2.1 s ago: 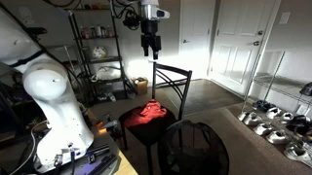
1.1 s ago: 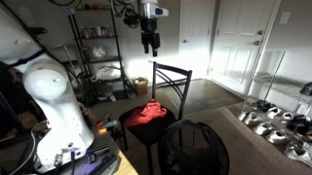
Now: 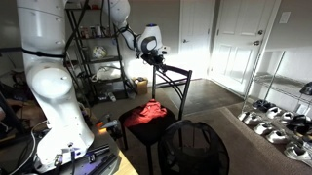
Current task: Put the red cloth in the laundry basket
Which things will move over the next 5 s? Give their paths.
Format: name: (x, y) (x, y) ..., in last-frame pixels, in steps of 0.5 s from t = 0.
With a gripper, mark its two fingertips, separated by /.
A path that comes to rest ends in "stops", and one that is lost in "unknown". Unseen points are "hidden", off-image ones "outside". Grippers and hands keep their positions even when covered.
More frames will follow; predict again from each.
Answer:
gripper: (164, 76)/(158, 71) (160, 83)/(155, 78) (160, 90)/(154, 86) (159, 91)/(154, 86) (159, 94)/(154, 89) (155, 102)/(150, 98) (155, 109)/(150, 104) (154, 112)/(150, 108) (153, 111)/(151, 109) (152, 109)/(152, 108) (156, 106)/(155, 105)

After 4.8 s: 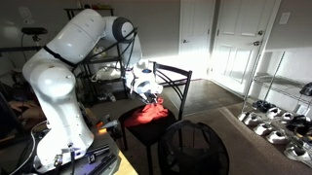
red cloth: (149, 113) (150, 113) (155, 110) (163, 107) (164, 106) (165, 105) (167, 104) (177, 100) (188, 97) (202, 95) (200, 102)
gripper: (155, 106)/(155, 105) (154, 106)/(154, 105) (160, 100)/(160, 99) (168, 95)/(168, 94) (172, 92)/(171, 91) (172, 90)/(172, 89) (168, 91)/(168, 90) (169, 91)/(169, 90) (188, 83)/(187, 82) (206, 73)/(206, 72) (203, 82)/(203, 81)

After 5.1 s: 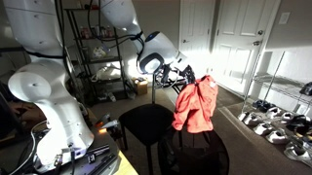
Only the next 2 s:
red cloth: (196, 105) (186, 108) (190, 109) (195, 120) (194, 148)
gripper: (198, 85)/(197, 84) (186, 90)/(186, 89) (191, 91)/(191, 90) (197, 91)/(198, 88) (192, 92)/(194, 84)

